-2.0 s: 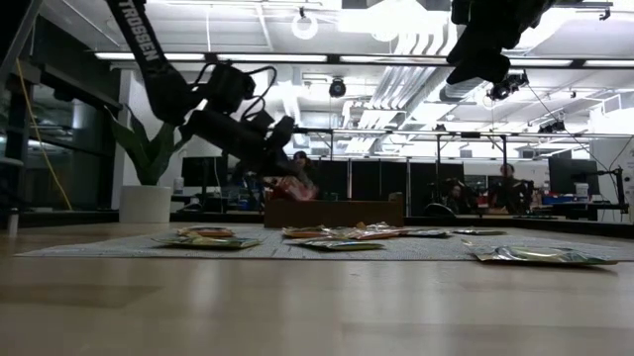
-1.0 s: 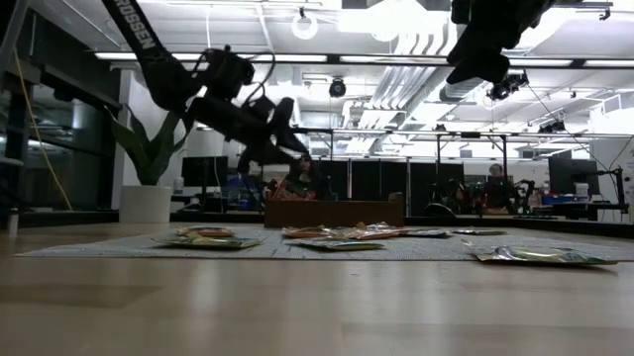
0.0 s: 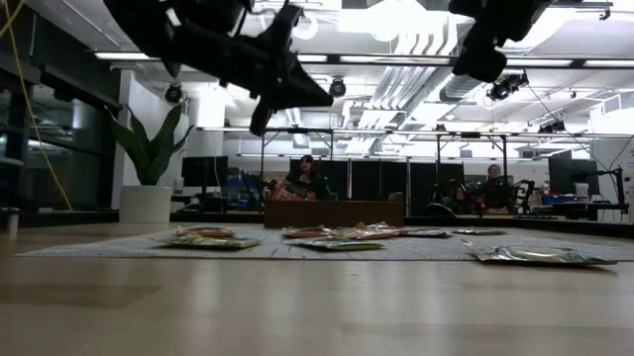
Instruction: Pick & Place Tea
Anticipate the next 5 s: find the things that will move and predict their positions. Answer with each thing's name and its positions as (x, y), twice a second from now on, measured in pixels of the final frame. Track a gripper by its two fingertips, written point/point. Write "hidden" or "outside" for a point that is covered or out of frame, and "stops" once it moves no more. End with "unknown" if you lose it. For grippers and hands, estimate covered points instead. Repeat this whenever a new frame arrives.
yellow-green tea packet: (539, 255) (539, 255) (539, 255) (539, 255) (535, 254) (526, 253) (517, 251) (498, 252) (482, 250) (404, 155) (380, 142)
robot's left gripper: (335, 100)/(335, 100) (321, 68)/(321, 68) (356, 45)/(356, 45) (376, 33)/(376, 33) (375, 34)/(375, 34) (372, 41)/(372, 41) (372, 41)/(372, 41) (373, 41)/(373, 41) (373, 40)/(373, 40) (375, 38)/(375, 38) (388, 75)/(388, 75)
robot's right gripper: (464, 44)/(453, 71) (497, 73)/(472, 104) (513, 144)/(475, 172) (484, 212)/(453, 221) (489, 239)/(457, 240) (490, 252)/(460, 253) (484, 267)/(464, 267) (473, 271)/(472, 271) (454, 223)/(454, 223) (405, 118)/(405, 118) (362, 85)/(362, 85)

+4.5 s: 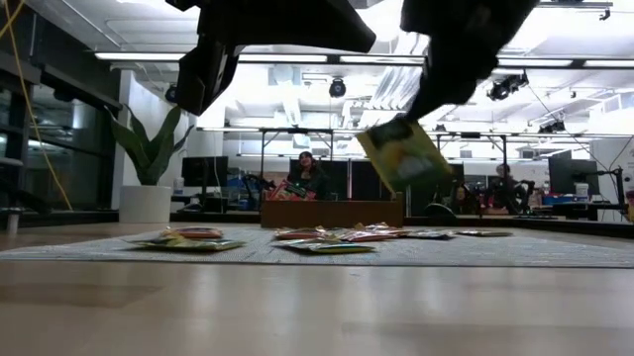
yellow-green tea packet: (404, 155) (380, 142) (356, 129) (341, 146) (326, 160) (329, 178) (333, 186) (335, 199) (335, 201) (331, 196) hidden
robot's left gripper: (375, 38)/(375, 38) (388, 75)/(388, 75) (375, 101)/(375, 101) (282, 93)/(282, 93) (260, 101)/(260, 101) (257, 101)/(257, 101) (224, 92)/(224, 92) (223, 87)/(223, 87) (223, 80)/(223, 80) stops
robot's right gripper: (405, 118)/(405, 118) (362, 85)/(362, 85) (365, 103)/(365, 103) (353, 127)/(353, 127) (338, 143)/(338, 143) (343, 166)/(343, 166) (342, 166)/(342, 166) (344, 179)/(344, 179) (344, 179)/(344, 179) (337, 171)/(339, 173) (344, 141)/(350, 149)

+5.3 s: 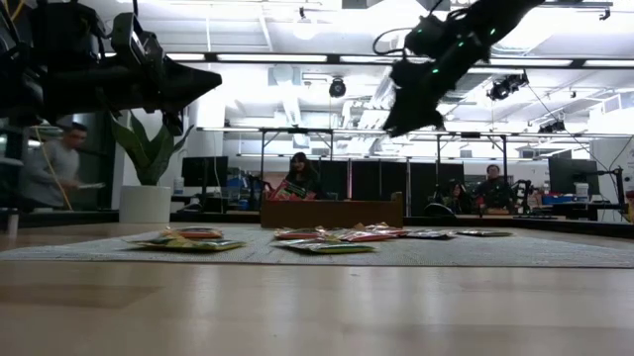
pale green tea packet: (482, 233) (482, 233) (481, 233) (480, 233) (475, 231) (458, 220) (441, 209) (413, 163) (412, 178) (427, 228) (425, 228)
robot's right gripper: (382, 129)/(389, 137) (439, 165)/(450, 171) (467, 215)/(481, 220) (469, 231)/(483, 236) (465, 231)/(475, 235) (469, 233)/(469, 233) (449, 198)/(449, 198) (427, 140)/(427, 140) (388, 104)/(388, 104) (384, 128)/(384, 128) (416, 165)/(416, 165)

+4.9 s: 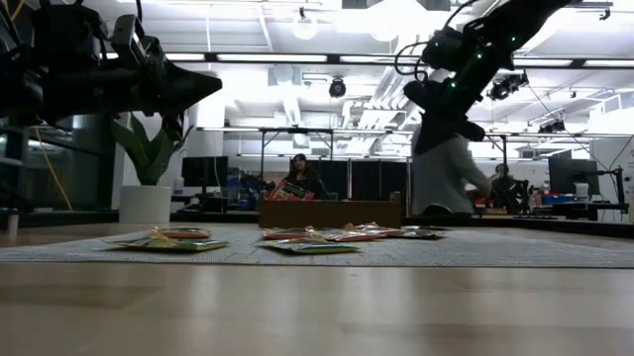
pale green tea packet: (425, 228) (425, 228) (425, 228) (424, 228) (423, 228) (422, 228) (437, 210) (426, 185) (391, 159) (363, 125) (340, 142)
robot's right gripper: (415, 155)/(415, 155) (418, 209)/(418, 209) (411, 207)/(427, 214) (414, 227)/(434, 234) (428, 238)/(442, 241) (437, 241)/(438, 241) (446, 212)/(446, 212) (431, 185)/(431, 185) (393, 157)/(393, 157) (367, 120)/(367, 120) (337, 130)/(337, 130)

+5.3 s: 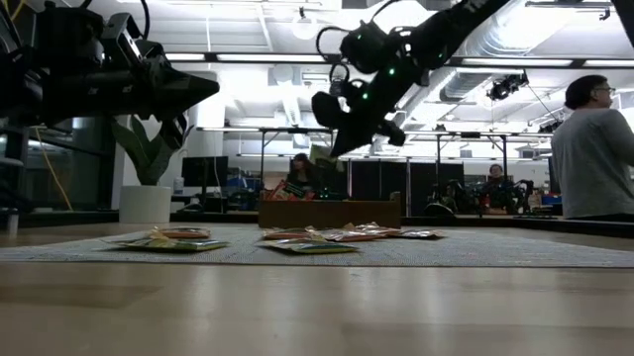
pale green tea packet: (326, 160) (329, 187) (329, 190) (328, 192) (326, 198) stops
robot's left gripper: (220, 86)/(220, 86) (220, 88)/(220, 88) (220, 88)/(220, 88) (220, 88)/(220, 88) (220, 88)/(220, 88) (224, 113)/(224, 113) (239, 144)/(239, 143) (241, 158)/(248, 145) (246, 168)/(254, 153) (286, 190)/(296, 175) (284, 197)/(294, 182)
robot's right gripper: (333, 154)/(333, 154) (334, 181)/(334, 181) (334, 183)/(334, 183) (331, 183)/(334, 184) (326, 182)/(337, 187) (311, 154)/(319, 163) (311, 157)/(312, 158) (321, 173)/(321, 173) (321, 205)/(321, 205) (320, 209)/(320, 209) (320, 234)/(320, 234)

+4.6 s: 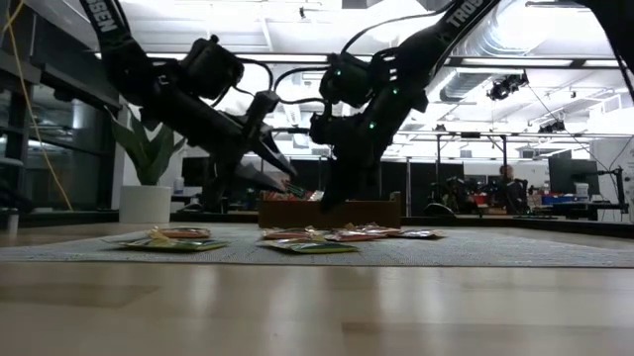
yellow-green tea packet: (302, 230) (300, 229) (298, 228) (296, 226) (297, 226) (302, 227) (307, 217) (310, 196) (312, 170) (315, 145) (319, 155)
robot's left gripper: (288, 191)/(298, 176) (281, 201)/(291, 186) (272, 214)/(285, 201) (277, 231)/(292, 221) (287, 233)/(301, 222) (295, 228)/(296, 227) (297, 215)/(297, 215) (306, 178)/(306, 178) (322, 122)/(322, 122) (308, 123)/(308, 123) (326, 141)/(326, 141)
robot's right gripper: (319, 211)/(319, 211) (321, 234)/(321, 234) (320, 235)/(320, 235) (319, 235)/(319, 235) (321, 236)/(321, 236) (321, 236)/(321, 236) (322, 227)/(322, 227) (331, 157)/(331, 157) (361, 114)/(361, 114) stops

